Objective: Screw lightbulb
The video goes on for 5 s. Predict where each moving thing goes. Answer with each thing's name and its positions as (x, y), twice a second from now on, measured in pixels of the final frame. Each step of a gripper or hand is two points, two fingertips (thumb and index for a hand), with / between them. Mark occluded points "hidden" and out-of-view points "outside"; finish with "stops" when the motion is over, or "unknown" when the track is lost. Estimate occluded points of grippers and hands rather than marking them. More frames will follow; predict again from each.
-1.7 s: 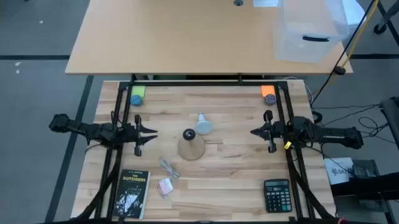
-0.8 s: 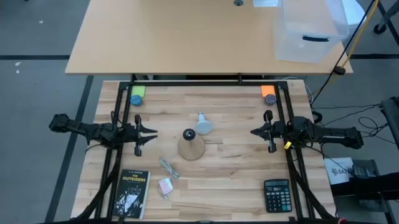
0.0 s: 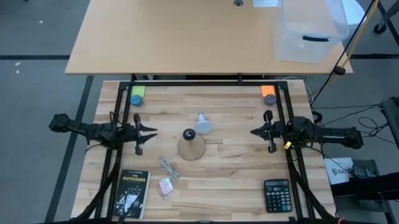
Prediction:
human hand: outside outside outside outside outside outside (162, 216)/(149, 212) (175, 215)/(161, 208) (177, 221)/(169, 213) (175, 221)/(174, 216) outside
robot's left gripper: (158, 130)/(158, 134) (151, 124)/(151, 128) (148, 113)/(149, 116) (163, 107)/(163, 107) (181, 92)/(181, 92) (185, 88)/(185, 89) (191, 94)/(189, 99) (196, 104)/(193, 110) (200, 113)/(195, 119) (204, 118)/(199, 123) (205, 121)/(202, 126)
robot's right gripper: (250, 132)/(250, 132) (250, 132)/(250, 132) (256, 115)/(256, 115) (253, 112)/(253, 112) (245, 111)/(245, 111) (236, 116)/(236, 116) stops

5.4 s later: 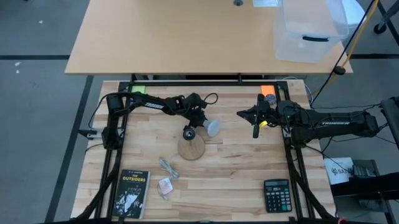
white light bulb: (211, 126) (213, 121) (215, 108) (211, 99) (204, 105) (196, 124) (197, 134) (189, 127) (185, 124) (188, 125) (191, 126)
robot's left gripper: (205, 121)/(202, 125) (206, 114)/(204, 119) (208, 102)/(207, 108) (204, 92)/(204, 98) (199, 102)/(198, 110) (192, 118)/(191, 126) (193, 131)/(192, 138) (189, 126)/(189, 133) (188, 126)/(188, 133) (193, 128)/(193, 135) (194, 127)/(194, 135)
robot's right gripper: (237, 113)/(237, 113) (237, 113)/(237, 113) (236, 114)/(236, 114) (236, 114)/(236, 114) (236, 111)/(236, 111) (232, 113)/(232, 113) (220, 123)/(220, 123) (217, 126)/(217, 126) (207, 126)/(207, 126) (206, 125)/(206, 125) (202, 123)/(202, 123)

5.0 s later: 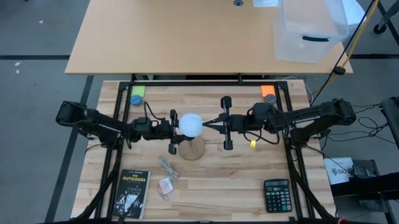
robot's right gripper: (202, 123)/(202, 123) (190, 123)/(190, 123) (193, 116)/(193, 116) (192, 120)/(192, 120) (190, 123)/(190, 123) (190, 124)/(190, 124) (190, 124)/(190, 124) (190, 124)/(190, 124) (190, 125)/(190, 125) (190, 127)/(190, 127) (196, 123)/(196, 123)

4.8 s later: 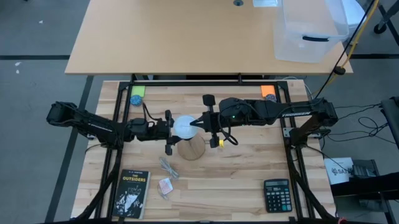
robot's right gripper: (192, 125)/(192, 125) (201, 117)/(201, 115) (194, 119)/(194, 118) (186, 121)/(186, 121) (188, 121)/(188, 121) stops

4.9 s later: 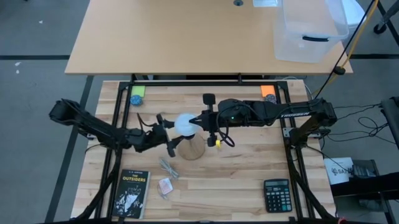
robot's left gripper: (184, 122)/(188, 134) (189, 123)/(196, 134) (185, 123)/(194, 132) (189, 126)/(193, 131) (190, 126)/(195, 132) (192, 125)/(197, 132) (191, 125)/(197, 132) (187, 125)/(195, 135) (179, 125)/(187, 134) (171, 128)/(177, 139) (167, 123)/(172, 136)

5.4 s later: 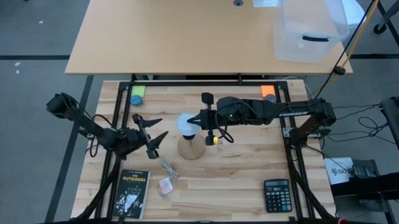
robot's left gripper: (163, 120)/(169, 132) (169, 122)/(174, 135) (170, 119)/(176, 131) (172, 115)/(178, 127) (169, 110)/(176, 120) (167, 122)/(171, 135) (173, 117)/(177, 130) (171, 109)/(177, 120) (172, 121)/(175, 134) (176, 116)/(180, 129) (172, 109)/(178, 120)

